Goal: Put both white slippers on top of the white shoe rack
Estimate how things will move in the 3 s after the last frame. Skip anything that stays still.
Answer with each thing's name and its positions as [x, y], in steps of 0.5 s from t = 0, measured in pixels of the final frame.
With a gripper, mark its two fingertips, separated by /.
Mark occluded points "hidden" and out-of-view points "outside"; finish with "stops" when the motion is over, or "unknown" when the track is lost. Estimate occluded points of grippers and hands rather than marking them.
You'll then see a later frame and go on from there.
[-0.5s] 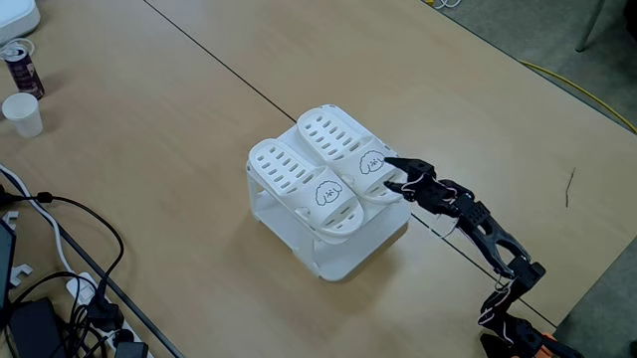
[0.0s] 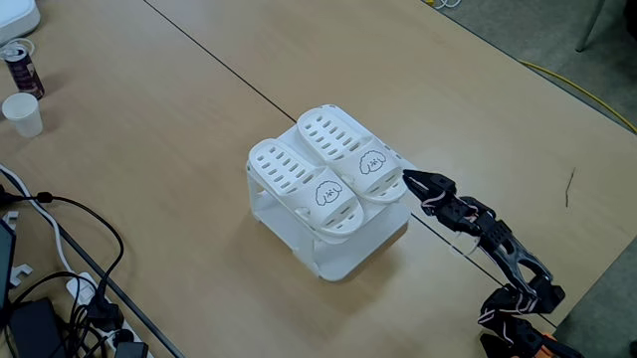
gripper: [404, 172]/[404, 173] [446, 186]/[446, 186] [525, 236]/[524, 236] [567, 275]/[566, 274] stops

